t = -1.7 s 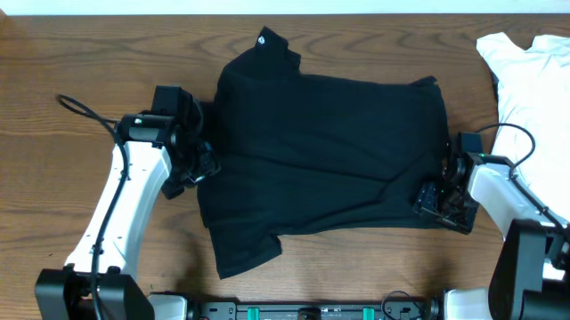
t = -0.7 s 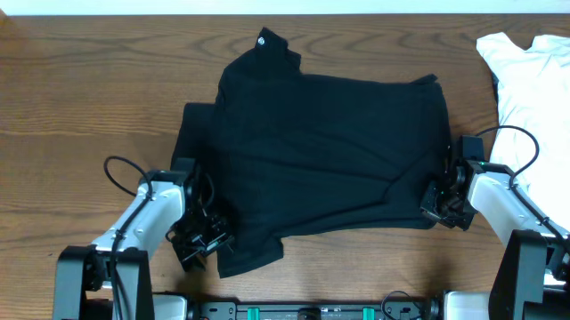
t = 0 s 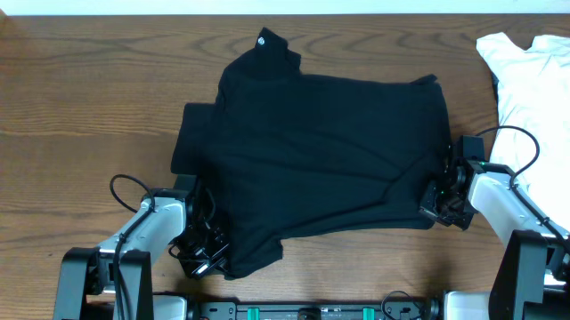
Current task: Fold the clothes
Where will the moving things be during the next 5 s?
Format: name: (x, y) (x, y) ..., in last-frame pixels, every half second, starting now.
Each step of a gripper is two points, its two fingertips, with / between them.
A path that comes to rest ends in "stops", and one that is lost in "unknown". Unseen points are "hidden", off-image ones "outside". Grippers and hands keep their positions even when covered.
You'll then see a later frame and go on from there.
black t-shirt: (305, 152) (309, 145) (310, 137) (310, 130) (309, 122) (308, 117) (308, 117) (308, 117) (308, 117) (312, 121) (316, 124)
robot's left gripper: (227, 271)/(228, 270) (215, 235)/(216, 234) (203, 172)/(204, 172) (202, 129)/(203, 129) (215, 106)/(216, 106) (215, 98)/(216, 98) (216, 102)/(217, 102) (202, 91)/(230, 84) (210, 122)/(211, 122) (224, 145)/(225, 144) (204, 163)/(205, 163)
robot's right gripper: (433, 216)/(433, 216) (436, 211)/(436, 211) (439, 189)/(439, 189) (441, 162)/(441, 162) (444, 139)/(444, 139) (438, 128)/(438, 128) (424, 127)/(425, 128) (409, 102)/(446, 112) (440, 100)/(440, 100) (423, 140)/(423, 140) (435, 159)/(435, 159)

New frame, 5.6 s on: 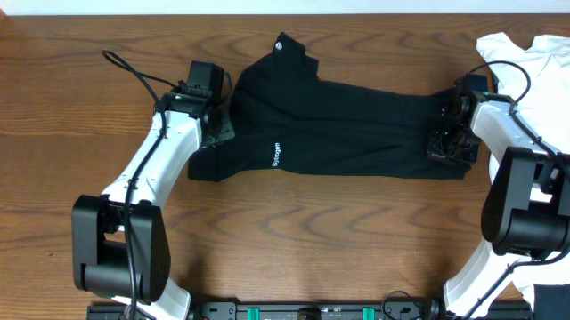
robot's left gripper: (213, 134)/(214, 134) (229, 150)/(230, 150) (223, 156)/(224, 156) (218, 158)/(219, 158) stops
robot's right gripper: (439, 161)/(439, 161) (424, 148)/(424, 148) (359, 134)/(359, 134) (315, 132)/(315, 132) (293, 148)/(293, 148) (290, 120)/(290, 120) (314, 104)/(314, 104) (331, 134)/(331, 134) (360, 118)/(360, 118) (379, 126)/(379, 126) (395, 152)/(395, 152)

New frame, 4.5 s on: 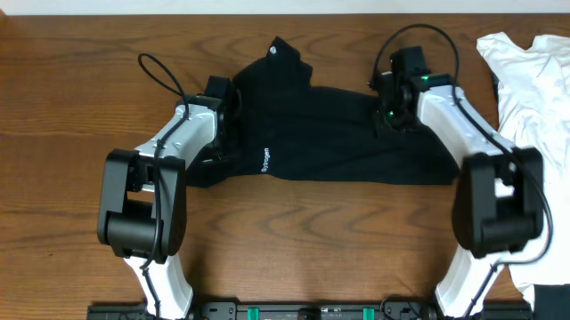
robot's left gripper: (217, 157)/(218, 157) (217, 157)/(218, 157) (216, 157)/(217, 157) (216, 157)/(217, 157) (216, 157)/(217, 157) (215, 128)/(218, 128) (207, 42)/(226, 39) (240, 10)/(266, 5) (263, 29)/(287, 28) (262, 52)/(282, 53) (259, 57)/(277, 59)
robot's right gripper: (380, 128)/(380, 128) (396, 154)/(396, 154) (420, 151)/(420, 151) (433, 138)/(433, 138) (436, 121)/(439, 121) (443, 107)/(450, 107) (455, 74)/(469, 75) (456, 57)/(478, 58) (437, 78)/(457, 80) (435, 81)/(454, 83) (435, 83)/(454, 84)

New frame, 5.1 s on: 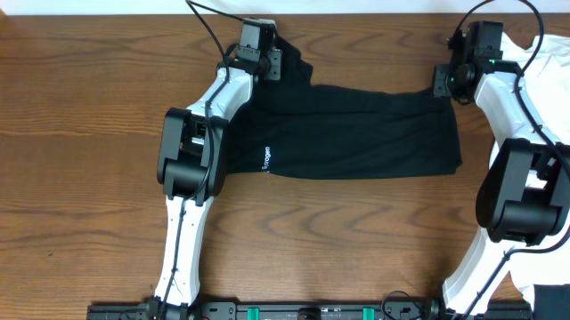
robot's left gripper: (259, 58)/(275, 60) (249, 66)/(267, 69) (249, 56)/(271, 59) (256, 48)/(278, 51) (256, 52)/(278, 54) (259, 57)/(268, 58) (262, 58)/(263, 58) (260, 56)/(261, 56) (264, 53)/(265, 54) (262, 69)/(263, 69) (253, 70)/(254, 70)
robot's right gripper: (435, 83)/(454, 84) (433, 83)/(455, 85) (424, 94)/(445, 96) (425, 94)/(444, 95) (425, 94)/(444, 95) (430, 94)/(437, 95) (433, 94)/(434, 94) (433, 91)/(433, 91) (433, 91)/(433, 91) (442, 81)/(442, 81) (443, 96)/(443, 96)

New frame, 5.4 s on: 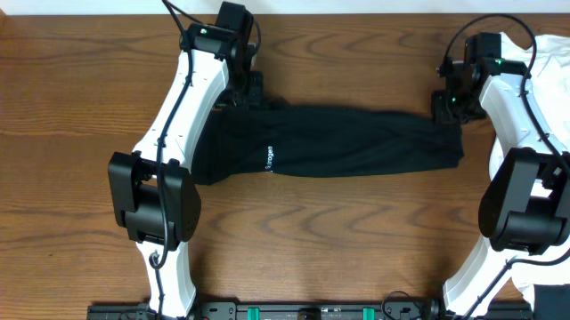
robot's left gripper: (245, 105)/(245, 105) (233, 143)/(234, 143) (227, 155)/(233, 154) (220, 122)/(237, 119) (251, 112)/(255, 111) (253, 140)/(254, 140) (242, 151)/(243, 151) (243, 120)/(244, 120) (280, 122)/(281, 122) (281, 153)/(282, 153) (265, 155)/(265, 155)
robot's right gripper: (441, 119)/(441, 119) (439, 142)/(439, 142) (430, 153)/(453, 153) (413, 128)/(434, 130) (405, 135)/(406, 136) (415, 160)/(417, 160) (417, 157)/(426, 158) (416, 156)/(426, 157) (416, 156)/(426, 157) (416, 156)/(426, 157) (432, 150)/(444, 152)

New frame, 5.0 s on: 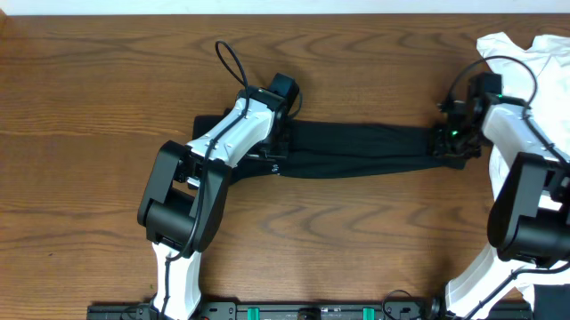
robot's left gripper: (265, 155)/(265, 155) (262, 154)/(263, 154) (262, 154)/(263, 154) (262, 154)/(263, 154) (264, 148)/(265, 148) (264, 148)/(264, 148) (263, 149)/(264, 149) (263, 149)/(265, 149) (262, 148)/(267, 149) (250, 118)/(282, 120) (221, 125)/(253, 123)
robot's right gripper: (432, 150)/(444, 152) (446, 137)/(459, 141) (445, 132)/(454, 135) (445, 134)/(446, 134) (446, 133)/(446, 133) (451, 133)/(451, 133) (467, 127)/(467, 127) (461, 116)/(482, 121) (452, 128)/(479, 135) (439, 136)/(465, 140) (427, 135)/(442, 136)

